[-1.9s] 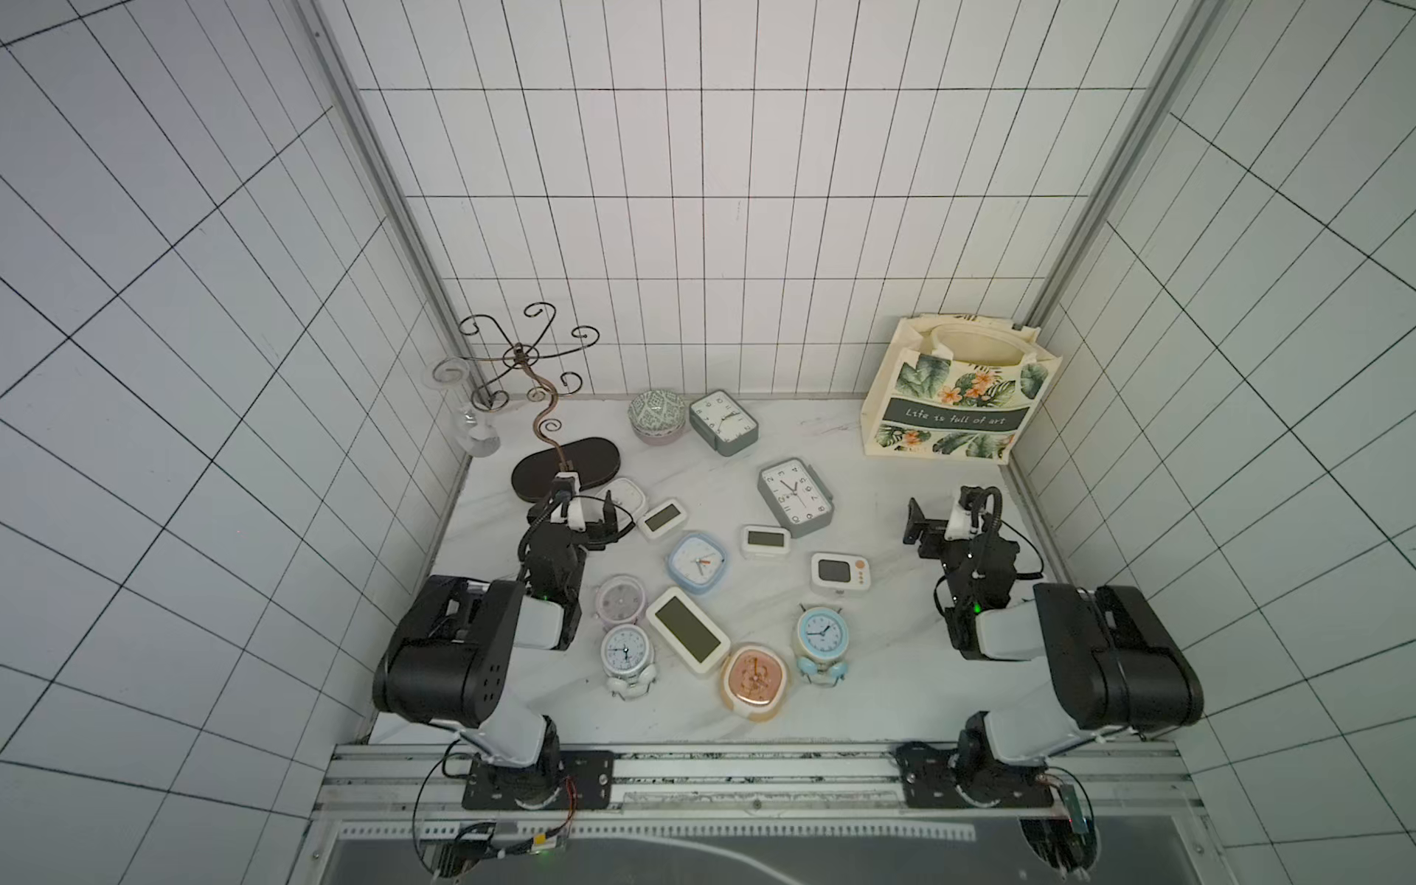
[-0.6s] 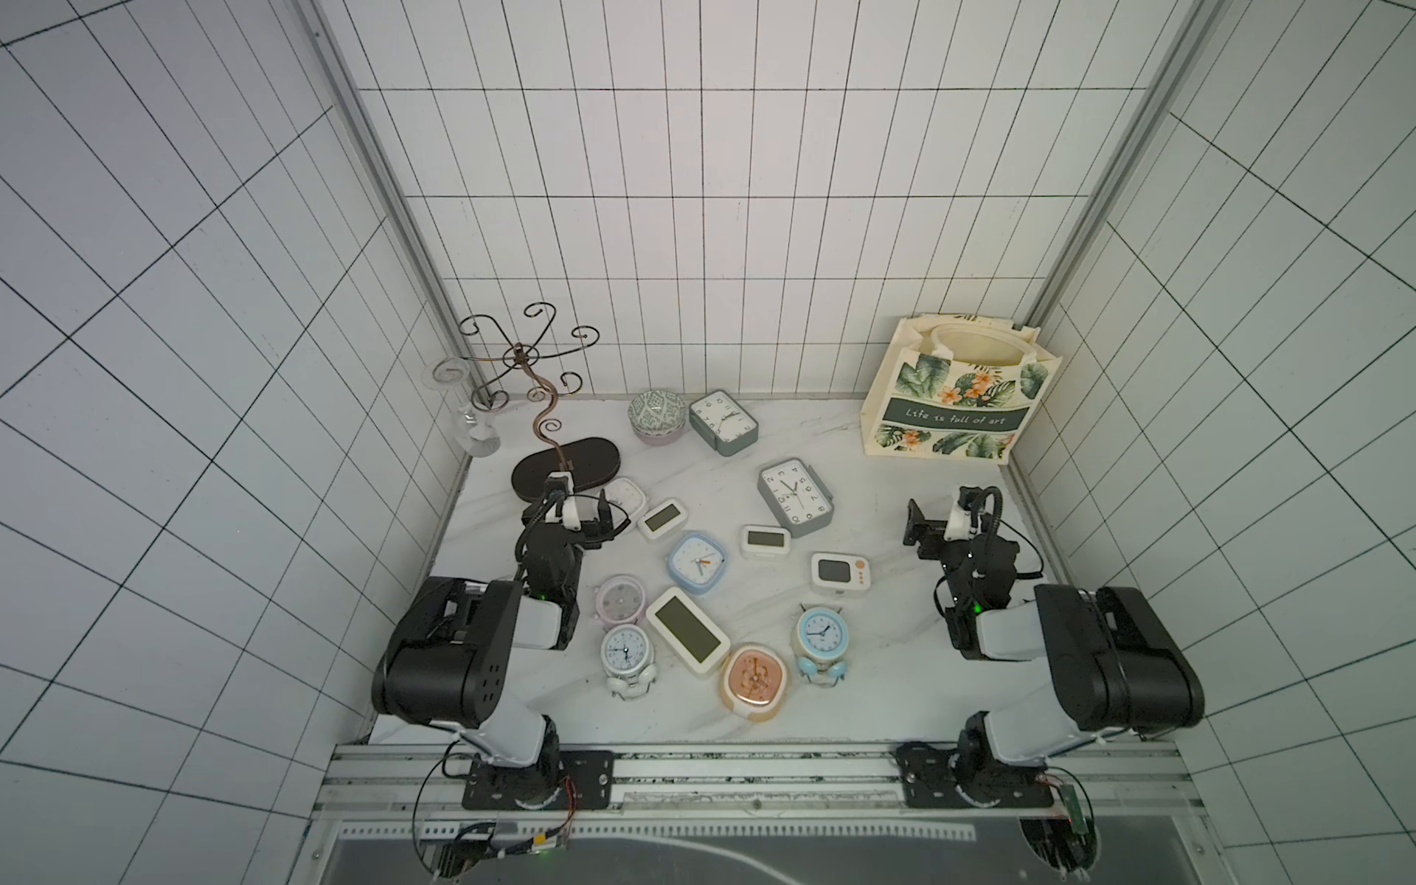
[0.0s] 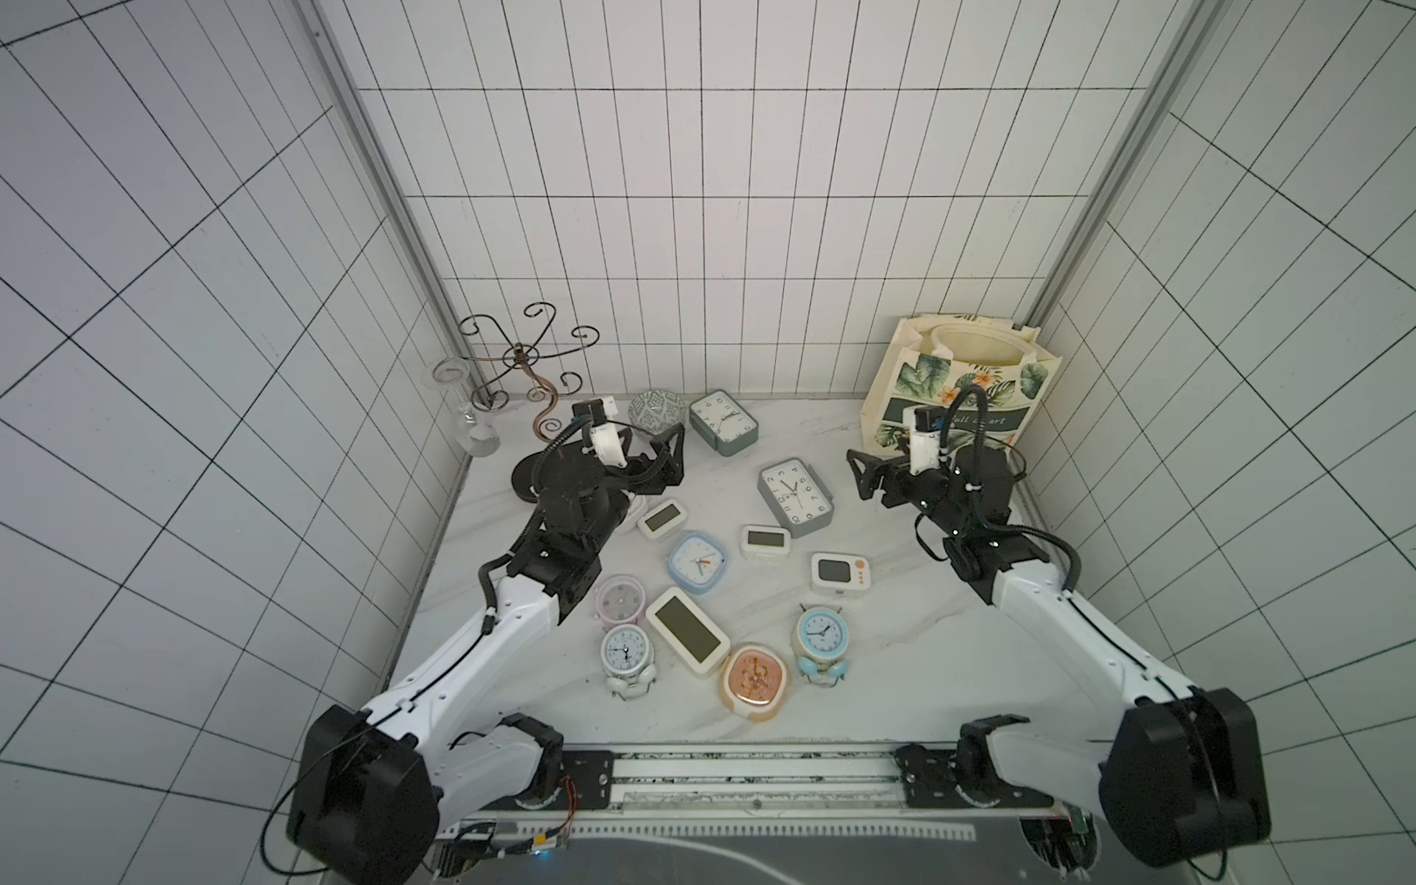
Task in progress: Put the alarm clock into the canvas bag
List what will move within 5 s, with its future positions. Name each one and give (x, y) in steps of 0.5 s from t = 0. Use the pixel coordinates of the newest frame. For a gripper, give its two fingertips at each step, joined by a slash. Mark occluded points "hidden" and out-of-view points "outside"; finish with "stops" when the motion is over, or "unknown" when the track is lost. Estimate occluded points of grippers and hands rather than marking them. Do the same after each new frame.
robot's left gripper: (632, 431)/(680, 427) (721, 473)/(742, 464) (744, 485)/(763, 473) (755, 500)/(772, 490) (763, 496)/(775, 489) (765, 488)/(769, 486) (768, 495)/(772, 493) (769, 496)/(774, 494) (769, 499)/(773, 497) (768, 497)/(773, 494) (778, 481)/(783, 479)
robot's right gripper: (851, 452)/(900, 441) (832, 478)/(856, 479) (821, 473)/(842, 475) (817, 489)/(834, 490) (807, 485)/(819, 485) (808, 478)/(817, 478) (787, 462)/(794, 461) (810, 447)/(837, 446) (800, 470)/(833, 472) stops

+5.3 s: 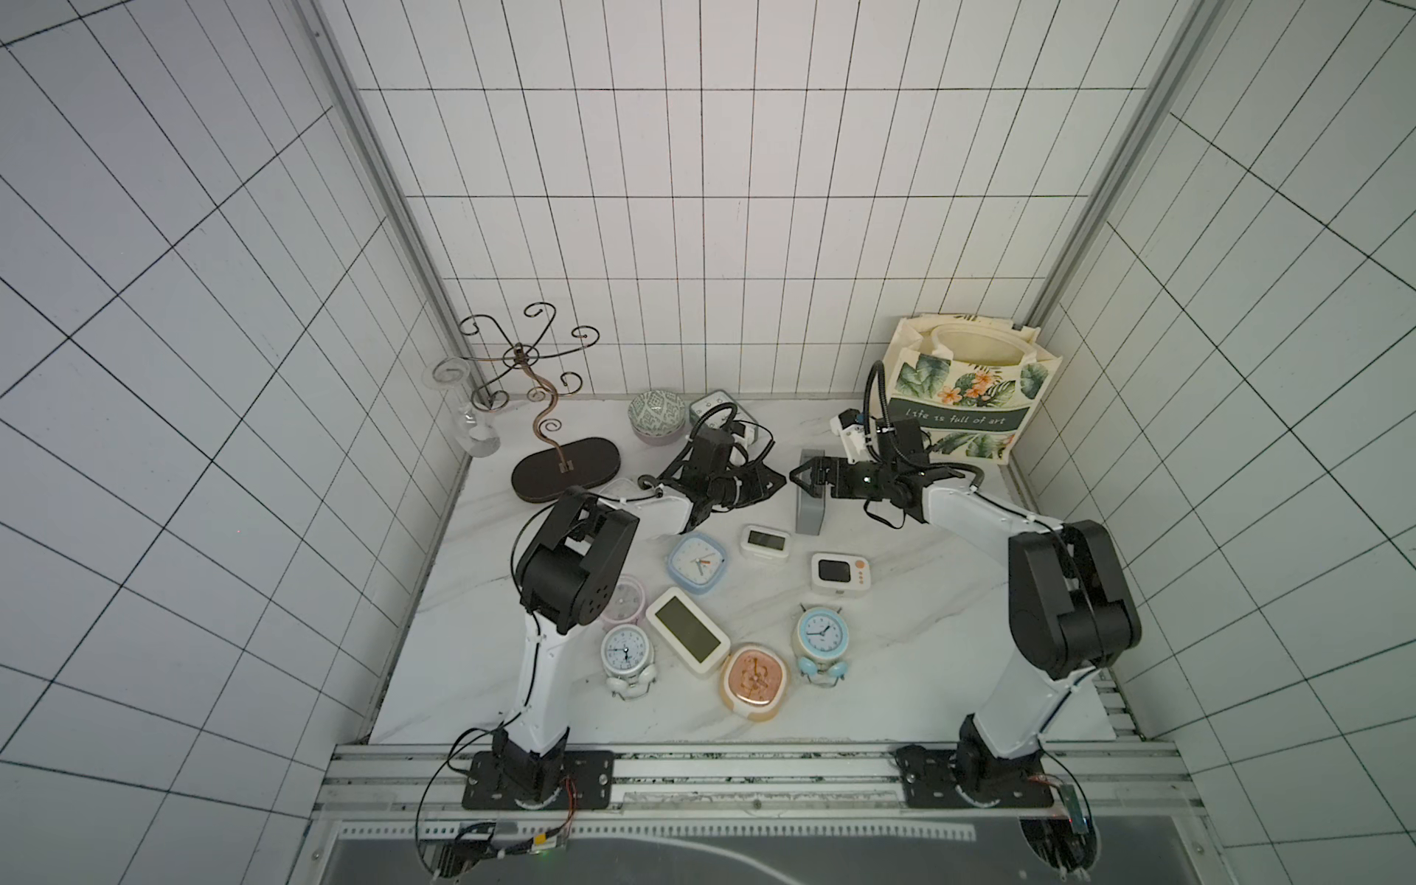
robot's left gripper: (781, 483)/(787, 481) (775, 477)/(781, 475) (756, 462)/(764, 459) (755, 464)/(763, 462) (753, 466)/(765, 463) (762, 488)/(779, 482) (764, 493)/(781, 487) (765, 497)/(783, 492) (769, 500)/(787, 495) (762, 503)/(776, 500) (755, 491)/(768, 490)
robot's right gripper: (792, 475)/(826, 477) (798, 477)/(834, 479) (792, 483)/(826, 482) (794, 495)/(828, 492) (806, 480)/(842, 477) (819, 484)/(843, 486) (810, 488)/(827, 490) (813, 484)/(831, 486) (821, 491)/(839, 495) (803, 507)/(819, 511) (803, 496)/(818, 500)

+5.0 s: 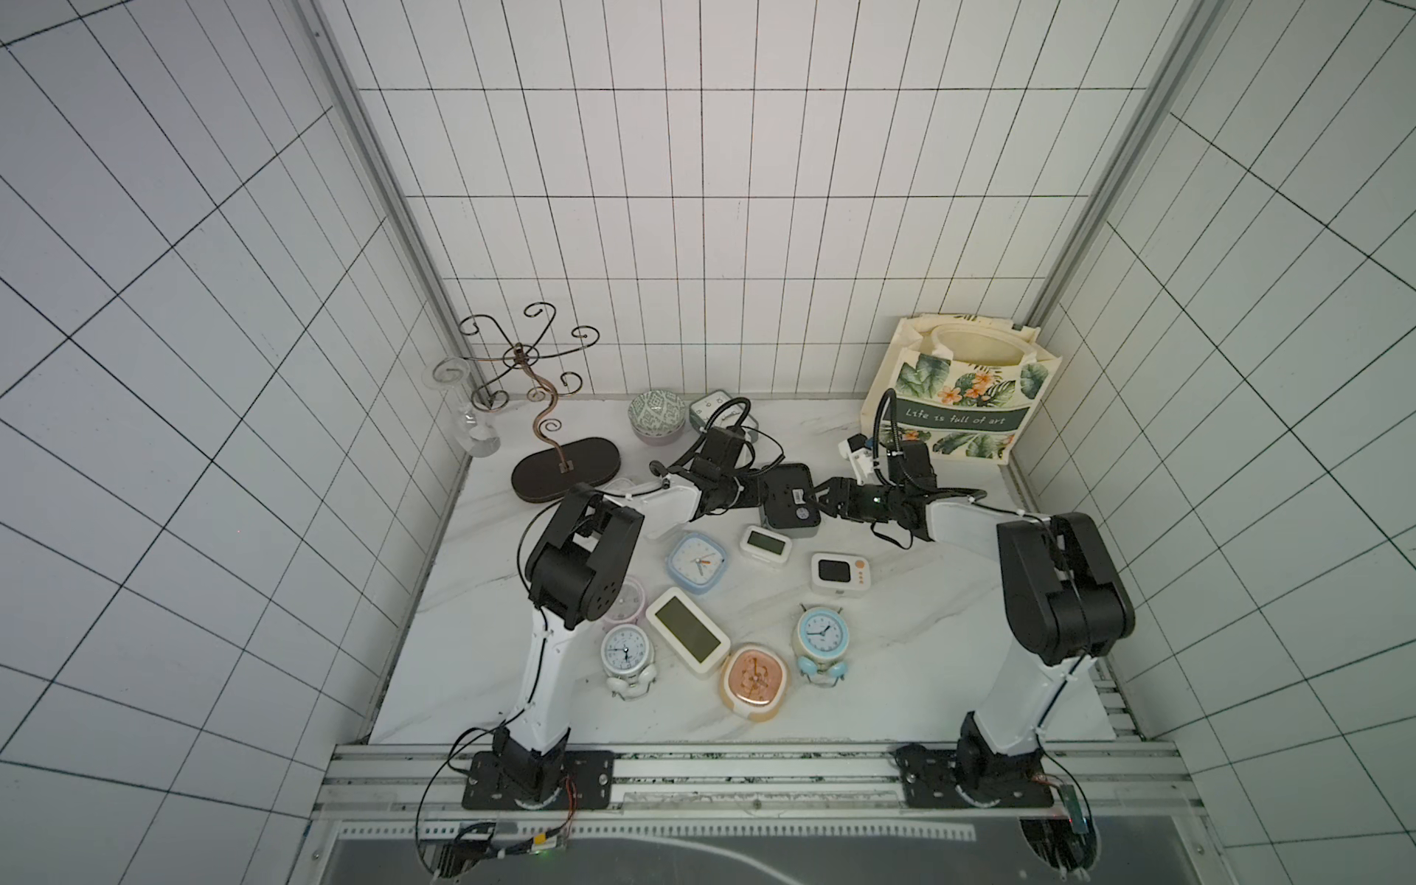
gray rectangular alarm clock: (790, 500) (787, 501) (785, 502) (781, 502) (779, 500) (779, 498) (780, 442) (781, 372) (752, 385) (751, 362) (739, 372)
robot's left gripper: (755, 491)/(768, 490) (756, 492)/(768, 491) (762, 492)/(767, 491) (759, 487)/(762, 487) (759, 486)/(762, 486) (759, 486)/(763, 486) (709, 430)/(737, 422) (704, 331)/(732, 319) (693, 361)/(721, 343) (691, 397)/(707, 368) (702, 391)/(709, 369)
robot's right gripper: (803, 496)/(818, 500) (803, 497)/(818, 502) (804, 505)/(816, 509) (799, 502)/(814, 510) (796, 492)/(808, 509) (788, 495)/(795, 508) (800, 464)/(813, 467) (793, 393)/(814, 374) (760, 395)/(772, 374) (756, 375)/(770, 358) (743, 388)/(755, 372)

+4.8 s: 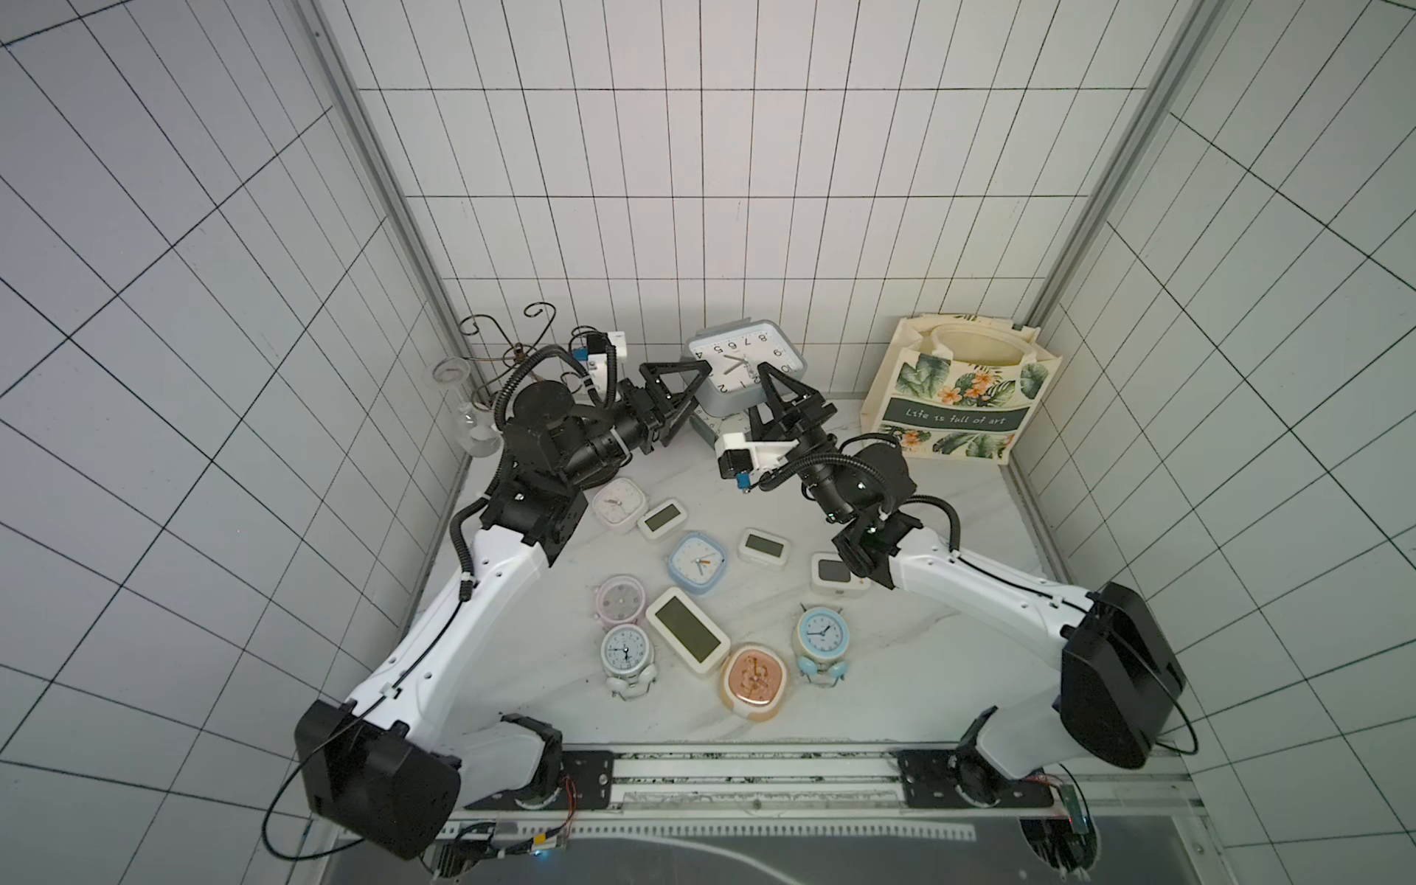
gray rectangular alarm clock: (746, 367) (735, 375) (721, 361) (707, 330) (726, 336) (728, 332) (729, 334) (730, 336) (731, 339) (732, 343) (750, 342)
robot's left gripper: (698, 392)/(707, 365) (706, 393)/(712, 374) (690, 372)/(695, 360) (693, 342)/(707, 338) (709, 349)/(725, 347) (707, 343)/(722, 341) (703, 342)/(719, 340) (709, 344)/(725, 343) (716, 347)/(731, 346) stops
robot's right gripper: (748, 382)/(761, 365) (740, 393)/(751, 377) (751, 400)/(791, 365) (975, 380)/(1022, 395) (988, 377)/(995, 415) (1000, 352)/(996, 392) (998, 363)/(999, 379) (1009, 386)/(1009, 388) (997, 366)/(1000, 411) (999, 351)/(994, 399) (1002, 382)/(1001, 401)

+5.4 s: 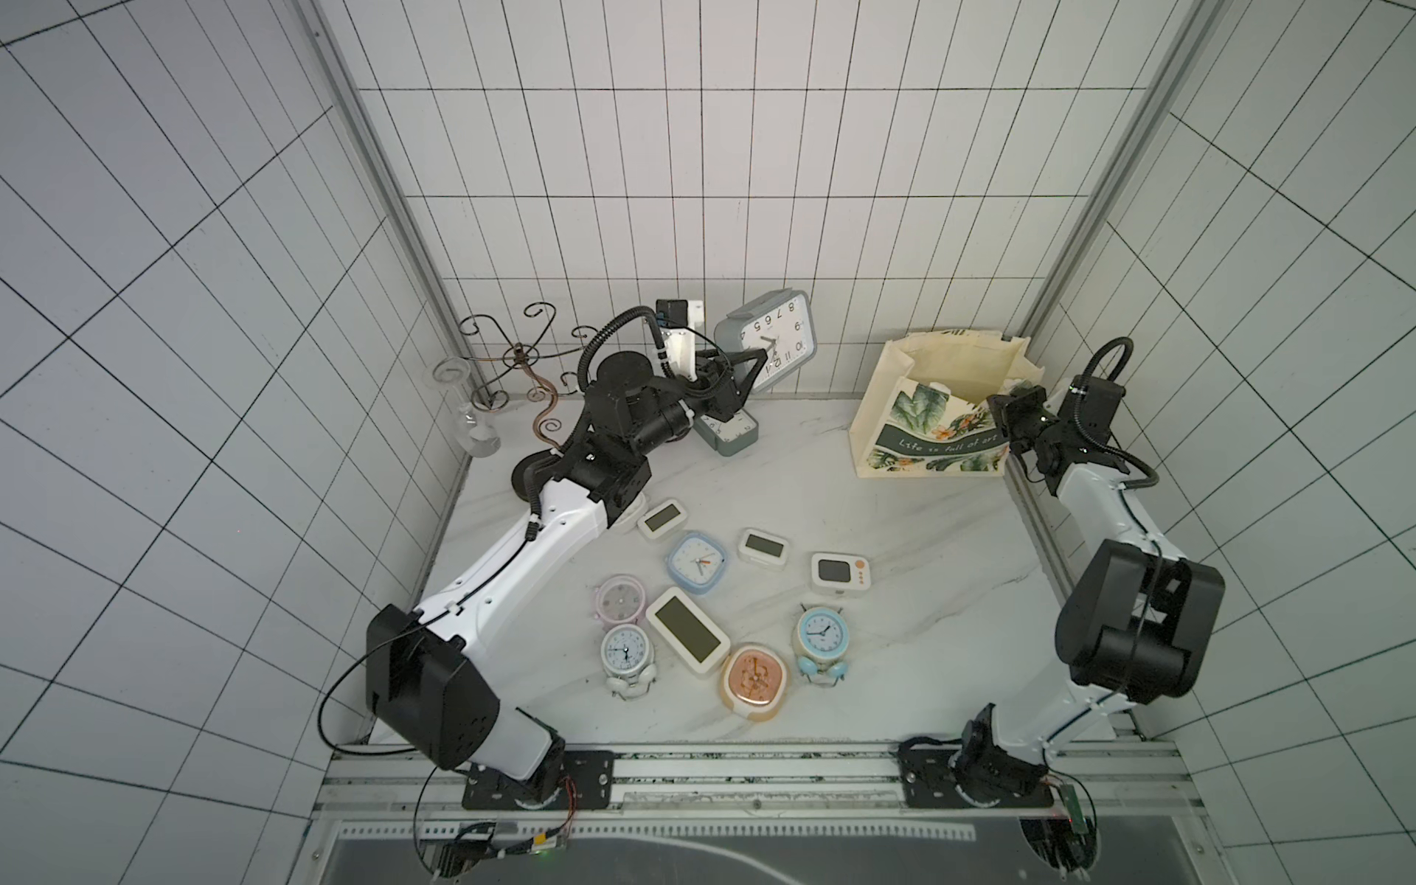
gray rectangular alarm clock: (765, 341) (783, 343) (808, 376) (814, 378) (817, 389) (818, 397) hidden hidden (828, 400) hidden hidden
floral canvas bag: (942, 405) (852, 418) (819, 440) (803, 442) (803, 440) (803, 438) (804, 437) (805, 434) (821, 409) (824, 395) (814, 394)
robot's left gripper: (745, 349)/(763, 352) (761, 349)/(779, 358) (789, 375)/(807, 383) (808, 371)/(825, 375) (811, 392)/(827, 392) (807, 393)/(822, 392) (802, 393)/(820, 393) (789, 389)/(818, 390) (721, 343)/(764, 350) (661, 436)/(708, 434) (676, 516)/(716, 517)
robot's right gripper: (992, 396)/(992, 398) (908, 398)/(909, 399) (882, 413)/(883, 414) (859, 413)/(860, 414) (855, 415)/(856, 416) (854, 415)/(855, 416) (854, 415)/(855, 416) (861, 410)/(862, 410) (896, 381)/(901, 383) (921, 375)/(962, 394) (879, 458)/(928, 468)

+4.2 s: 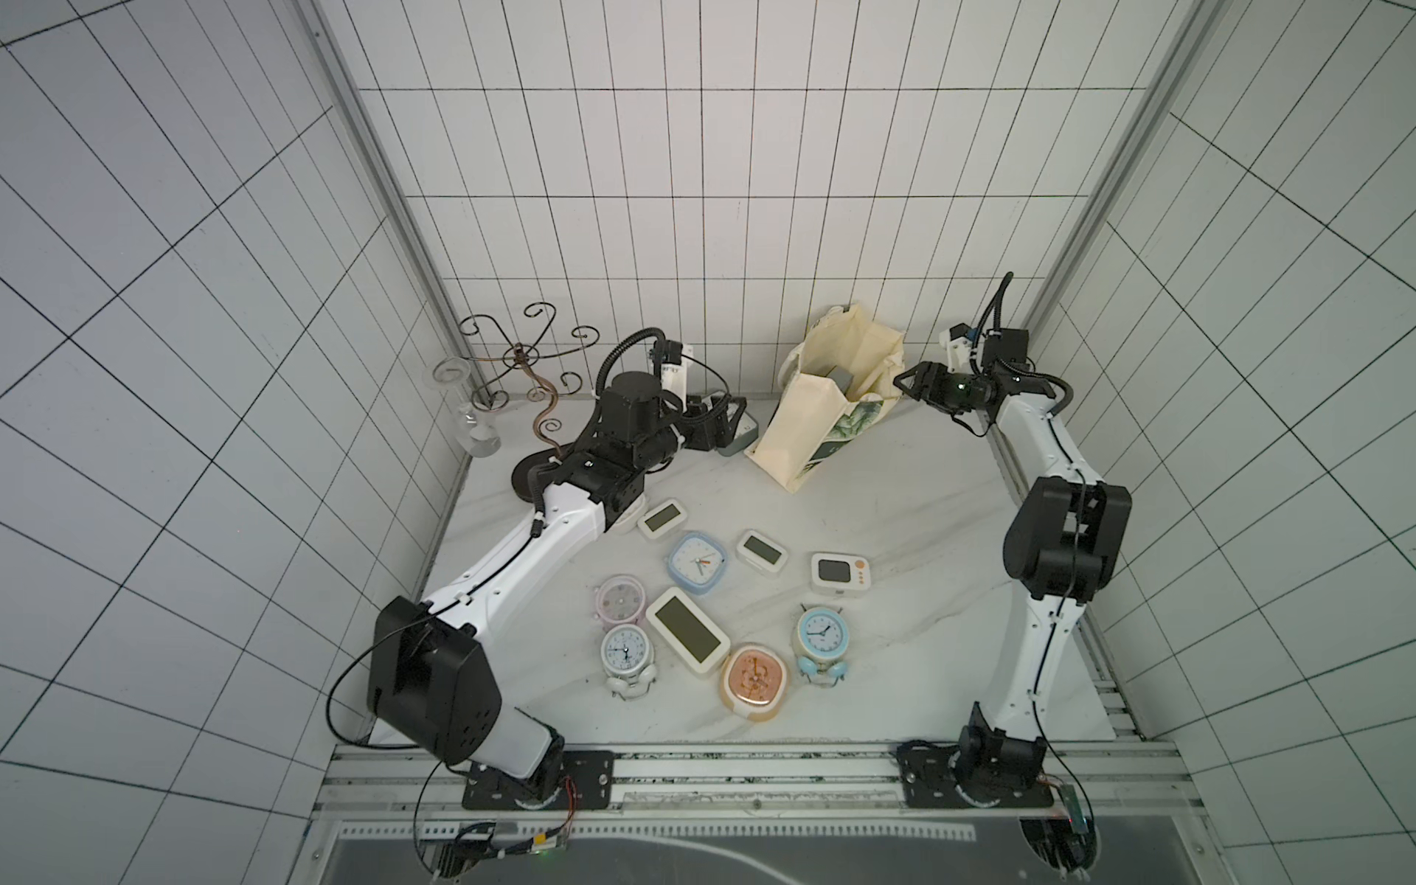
robot's left gripper: (702, 399)/(744, 401) (654, 468)/(698, 465) (689, 519)/(726, 524) (692, 528)/(727, 535) stops
robot's right gripper: (896, 380)/(917, 390) (942, 392)/(989, 410) (849, 508)/(899, 513) (841, 584)/(877, 588) (829, 602)/(844, 604) (805, 554)/(836, 554) (810, 524)/(852, 526) (802, 525)/(841, 530) (811, 536)/(852, 525) (828, 557)/(850, 512) (830, 574)/(840, 539)

